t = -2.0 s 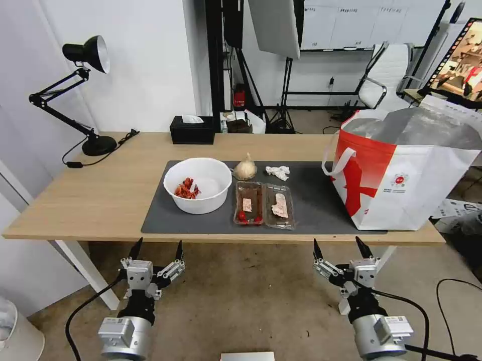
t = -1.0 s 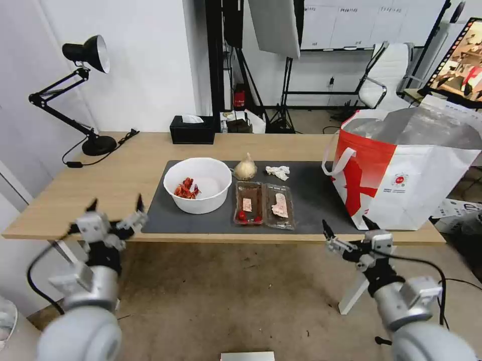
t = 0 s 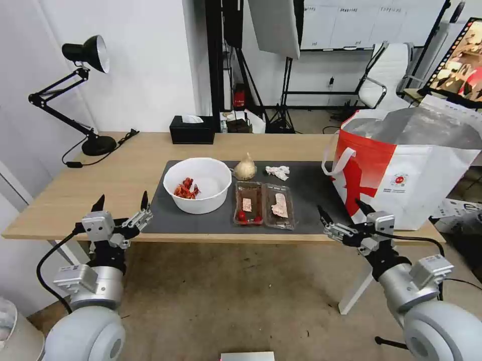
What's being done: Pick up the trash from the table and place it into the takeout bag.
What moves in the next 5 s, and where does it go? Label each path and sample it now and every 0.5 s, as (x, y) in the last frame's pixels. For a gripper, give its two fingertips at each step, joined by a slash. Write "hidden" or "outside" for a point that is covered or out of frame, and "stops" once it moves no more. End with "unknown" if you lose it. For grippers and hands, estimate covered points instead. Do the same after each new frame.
clear plastic clamshell food container: (264, 205) (264, 205) (264, 205) (264, 205) (264, 205) (260, 204) (254, 203) (249, 202) stops
robot's left gripper: (102, 198)/(146, 193) (113, 213)/(154, 209) (108, 218)/(150, 214) (107, 220)/(149, 216) (106, 222)/(148, 218) (105, 223)/(147, 218) (104, 223)/(146, 218) (104, 224)/(146, 218) (114, 217)/(154, 212) (148, 210)/(183, 208) (180, 213)/(210, 213)
robot's right gripper: (357, 201)/(320, 207) (327, 221)/(297, 220) (269, 240)/(252, 220) (265, 233)/(249, 213) (267, 230)/(253, 209) (283, 223)/(268, 203) (274, 196)/(255, 183) (257, 202)/(239, 187) (265, 162)/(248, 166) (255, 175)/(252, 178) (246, 184)/(246, 184)

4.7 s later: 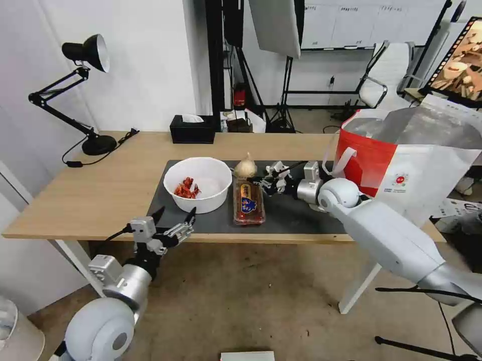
clear plastic clamshell food container: (249, 202) (249, 202) (249, 202) (249, 202) (249, 202) (249, 202) (249, 202) (249, 202) (249, 201) (251, 197) (263, 165)
robot's left gripper: (162, 209)/(195, 208) (195, 223)/(222, 223) (203, 216)/(226, 210) (216, 213)/(235, 201) (222, 209)/(241, 195) (229, 208)/(248, 194) (232, 209)/(250, 195) (237, 206)/(246, 199) (241, 203)/(241, 203) (243, 200)/(243, 200) (250, 165)/(250, 165)
robot's right gripper: (249, 179)/(249, 179) (246, 189)/(246, 189) (243, 190)/(243, 190) (244, 190)/(244, 190) (247, 190)/(247, 190) (247, 190)/(247, 190) (246, 188)/(246, 188) (246, 187)/(246, 187) (246, 188)/(246, 188) (246, 187)/(246, 187) (309, 137)/(298, 138)

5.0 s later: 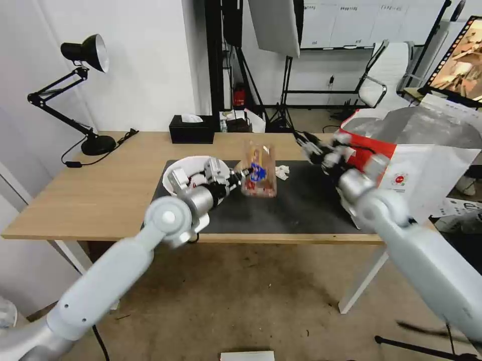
clear plastic clamshell food container: (259, 170) (325, 89) (391, 64) (407, 101) hidden hidden hidden hidden hidden hidden hidden
robot's left gripper: (251, 168)/(251, 168) (268, 78)/(268, 77) (388, 71)/(389, 71) (389, 104)/(393, 109) (376, 85)/(398, 105) (262, 119)/(292, 137) (194, 182)/(225, 196) (179, 222)/(212, 232) (179, 221)/(212, 231) (178, 220)/(211, 230) (177, 218)/(210, 228)
robot's right gripper: (306, 134)/(295, 135) (330, 188)/(301, 199) (324, 209)/(293, 222) (322, 213)/(291, 226) (323, 211)/(292, 223) (341, 204)/(307, 214) (351, 201)/(314, 211) (354, 227)/(317, 233) (353, 231)/(316, 237) (353, 232)/(316, 238) (328, 200)/(295, 210)

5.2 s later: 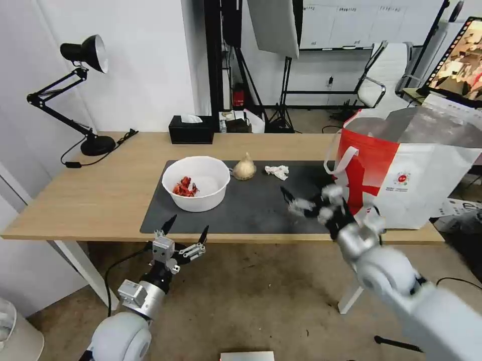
crumpled white tissue: (278, 172) (278, 172) (278, 172) (277, 172) (276, 171) (275, 171) (318, 150) (360, 129) (403, 108) hidden hidden
robot's right gripper: (311, 176)/(282, 187) (290, 151)/(264, 158) (286, 158)/(263, 164) (285, 165)/(262, 170) (280, 171)/(269, 173) (274, 172)/(274, 172) (287, 148)/(287, 148) (381, 85)/(381, 85) (401, 112)/(398, 112) (418, 115)/(390, 113) (418, 115)/(376, 112)

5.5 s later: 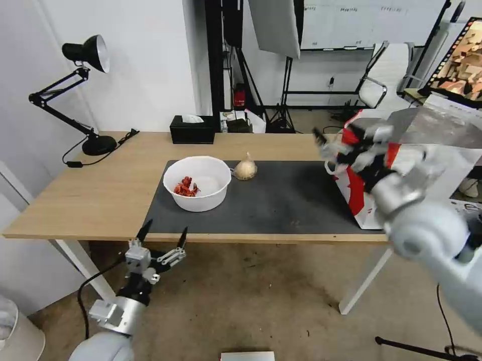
pale yellow onion: (245, 169) (245, 169) (245, 169) (245, 169) (245, 169) (245, 169) (245, 169) (245, 169) (245, 169) (257, 157) (273, 143)
robot's left gripper: (149, 222)/(185, 229) (147, 233)/(183, 240) (147, 237)/(183, 244) (148, 238)/(184, 245) (149, 237)/(185, 244) (157, 232)/(192, 239) stops
robot's right gripper: (347, 128)/(312, 133) (351, 209)/(318, 215) (338, 232)/(305, 236) (334, 236)/(302, 240) (328, 232)/(296, 237) (301, 159)/(274, 165) (268, 144)/(244, 148) (257, 152)/(234, 159) (255, 163)/(233, 172) (252, 164)/(241, 169) (266, 146)/(263, 146)

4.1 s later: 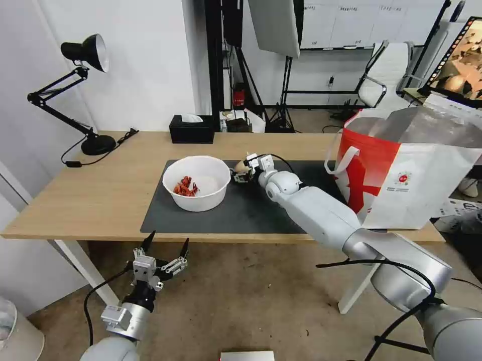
pale yellow onion: (245, 169) (261, 155) (276, 140) (356, 102) (406, 102) (405, 105) hidden hidden hidden hidden hidden
robot's left gripper: (153, 233)/(188, 240) (154, 233)/(188, 240) (156, 231)/(191, 239) (161, 229)/(197, 237) (161, 228)/(198, 238) (162, 228)/(198, 237) (161, 227)/(198, 236) (158, 226)/(195, 235) (147, 232)/(186, 238) (149, 233)/(187, 240) (151, 236)/(189, 243)
robot's right gripper: (254, 164)/(235, 172) (252, 163)/(243, 166) (280, 136)/(277, 137) (373, 85)/(369, 86) (409, 105)/(401, 105) (424, 106)/(390, 108) (429, 110)/(383, 112) (389, 105)/(349, 106) (340, 168)/(308, 173) (347, 226)/(314, 229) (341, 236)/(309, 239)

